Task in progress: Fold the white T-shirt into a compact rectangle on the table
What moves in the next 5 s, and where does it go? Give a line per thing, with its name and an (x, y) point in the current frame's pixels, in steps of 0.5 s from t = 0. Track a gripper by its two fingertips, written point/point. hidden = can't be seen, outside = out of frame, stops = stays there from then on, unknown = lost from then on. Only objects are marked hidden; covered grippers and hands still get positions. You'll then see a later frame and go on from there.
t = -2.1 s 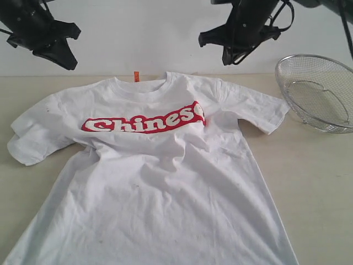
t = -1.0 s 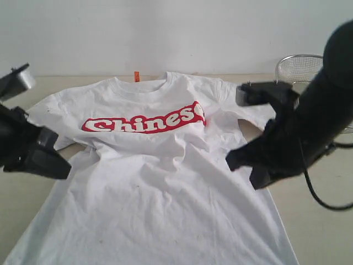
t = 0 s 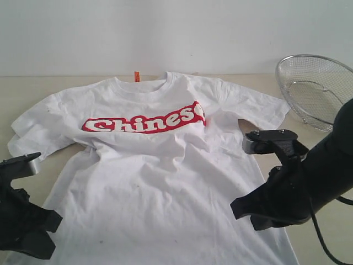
robot's left gripper: (49, 251)/(51, 251) outside outside outside outside (39, 263)/(41, 263) (40, 263)/(42, 263) outside outside (45, 237)/(47, 237) (47, 239)/(49, 239)
robot's right gripper: (255, 222)/(255, 222) (257, 242)/(257, 242) (258, 245)/(258, 245) (261, 257)/(261, 257) outside (273, 243)/(273, 243) (269, 239)/(269, 239) (269, 238)/(269, 238) (267, 237)/(267, 237) stops

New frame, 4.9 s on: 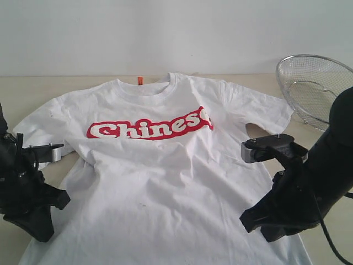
robot's left gripper: (47, 237)/(49, 237) (35, 250)/(37, 250) outside outside (22, 264)/(24, 264) (22, 264)/(24, 264) (23, 261)/(25, 261) (26, 148)/(28, 147) (16, 148)/(18, 147) outside/(13, 148) (11, 167)/(29, 151)
robot's right gripper: (266, 235)/(266, 235) (266, 235)/(266, 235) (266, 236)/(266, 236) (266, 241)/(266, 241) (271, 260)/(271, 260) outside outside (276, 240)/(276, 240) (275, 238)/(275, 238) stops

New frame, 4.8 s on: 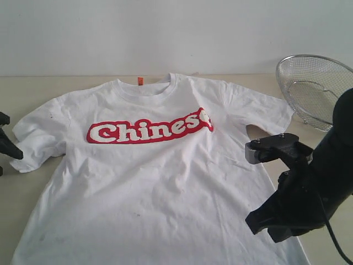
robot's left gripper: (2, 172)/(22, 156) (18, 156)/(24, 150) (19, 139)/(21, 138) (17, 117)/(18, 116) (67, 103)/(68, 102) (100, 116)/(106, 114) (106, 119)/(120, 115) (117, 117)/(119, 116) (108, 121)/(127, 112) (87, 133)/(107, 128) (63, 133)/(86, 131)

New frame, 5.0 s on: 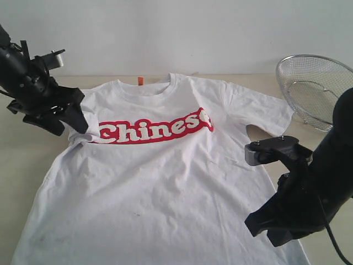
robot's left gripper: (63, 133)/(86, 131) (33, 108)/(59, 106) (57, 118)/(80, 112) (58, 121)/(81, 115) (59, 129)/(82, 122) (69, 114)/(71, 113) (77, 82)/(79, 81) (101, 79)/(103, 78) (107, 87)/(123, 77) (101, 111)/(103, 110) (85, 124)/(87, 124)

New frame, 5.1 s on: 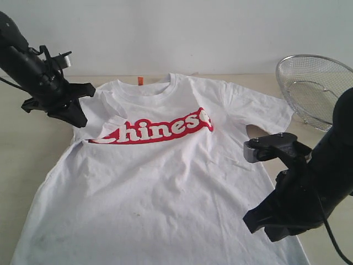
robot's left gripper: (85, 125)/(87, 124) (87, 134)/(88, 134) (73, 138)/(75, 138) (82, 127)/(84, 127) (77, 146)/(79, 145) (68, 145)/(70, 145) (86, 123)/(87, 122) (113, 141)/(115, 141) (83, 86)/(85, 85) (95, 94)/(97, 93) (123, 103)/(125, 102)

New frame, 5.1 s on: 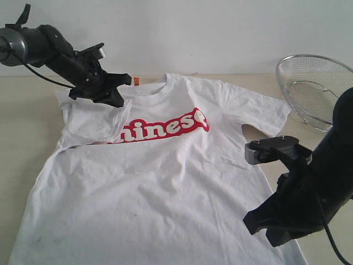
robot's left gripper: (123, 104)/(124, 103) (86, 102)/(87, 102) (77, 113)/(78, 113) (64, 117)/(65, 117) (53, 111)/(55, 111) (67, 85)/(69, 84) (70, 96)/(72, 95) (71, 101)/(73, 101) (68, 95)/(70, 95) (87, 59)/(89, 58) (91, 57)/(93, 56)
robot's right gripper: (271, 240)/(271, 240) (271, 239)/(271, 239) (271, 238)/(271, 238) (270, 238)/(270, 238) (271, 239)/(271, 239) (271, 239)/(271, 239) (269, 237)/(269, 237) (269, 238)/(269, 238) (269, 238)/(269, 238) (274, 180)/(274, 180) (257, 133)/(257, 133)

